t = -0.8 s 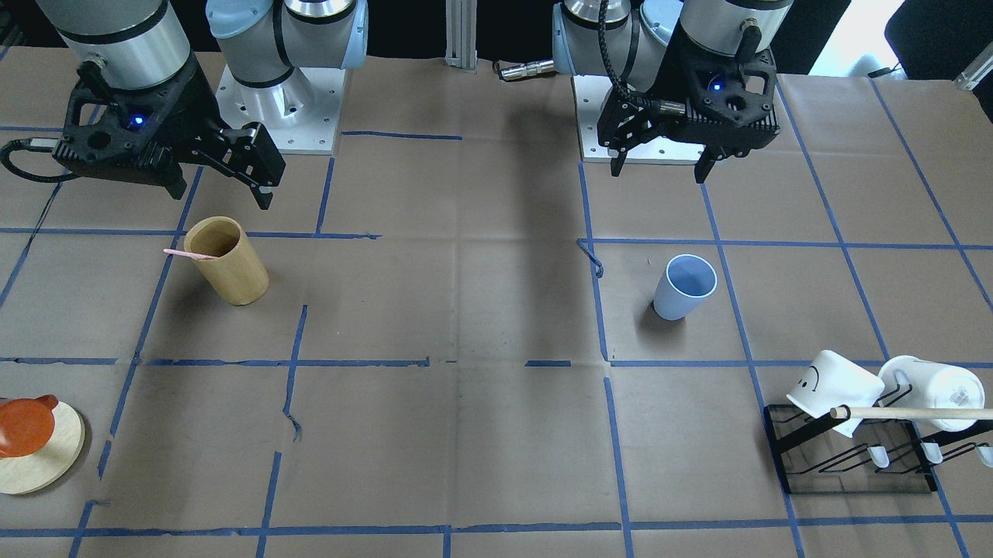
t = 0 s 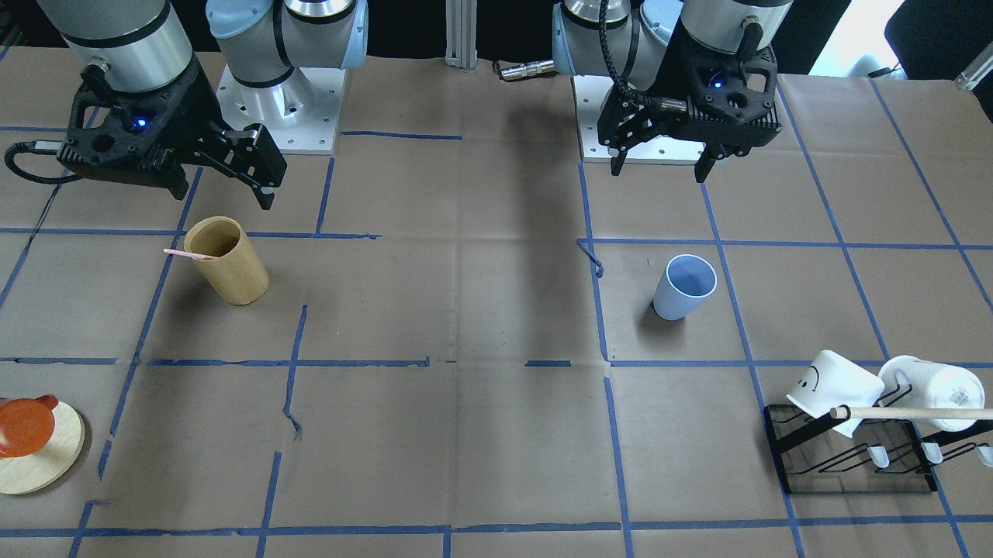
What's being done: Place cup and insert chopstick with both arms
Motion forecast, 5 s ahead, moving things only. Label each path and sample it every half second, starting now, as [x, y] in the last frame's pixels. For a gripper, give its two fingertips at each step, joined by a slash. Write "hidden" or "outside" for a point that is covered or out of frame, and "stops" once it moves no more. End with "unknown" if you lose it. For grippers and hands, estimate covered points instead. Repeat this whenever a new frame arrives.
light blue cup: [684, 287] [684, 287] [684, 287] [684, 287] [684, 287] [678, 287] [671, 288] [603, 307] [528, 327] [466, 344] [459, 345]
pink chopstick: [200, 256] [200, 256] [200, 256] [200, 256] [200, 256] [199, 254] [197, 253] [178, 228] [156, 200] [138, 178] [140, 183]
robot's left gripper: [693, 178]/[616, 171] [696, 177]/[620, 170] [704, 188]/[631, 183] [706, 249]/[642, 244] [687, 268]/[632, 263] [668, 275]/[632, 271] [652, 278]/[648, 278] [606, 294]/[603, 294] [487, 320]/[483, 321] [439, 335]/[436, 336] [439, 331]/[417, 335]
robot's right gripper: [266, 204]/[187, 193] [229, 211]/[148, 202] [165, 215]/[87, 211] [194, 249]/[124, 246] [204, 259]/[147, 257] [196, 253]/[171, 252] [176, 244]/[170, 244] [123, 188]/[117, 188] [108, 155]/[101, 155] stops

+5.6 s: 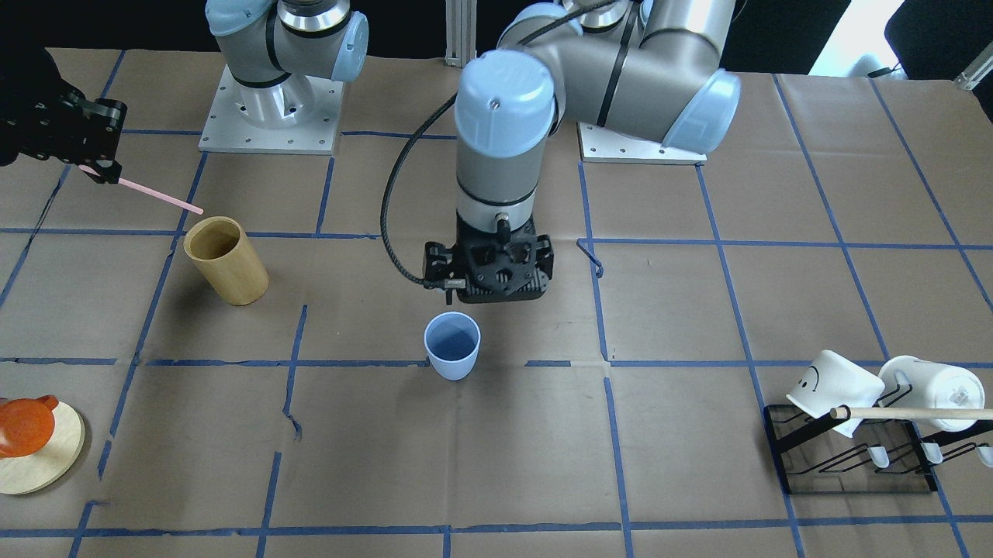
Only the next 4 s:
pink chopstick: [143, 189] hidden hidden hidden hidden hidden hidden [447, 360] [447, 360]
robot's left gripper: [525, 292]/[458, 296] [635, 224]/[561, 218] [660, 194]/[584, 188] [664, 182]/[588, 176] [668, 172]/[592, 167] [670, 171]/[593, 166] stops
robot's right gripper: [118, 178]/[112, 178] [221, 224]/[214, 223] [381, 271]/[375, 270] [440, 317]/[434, 316] [442, 336]/[437, 335] [444, 350]/[439, 349] [455, 354]/[400, 344] [366, 304]/[285, 296] [284, 230]/[205, 222]

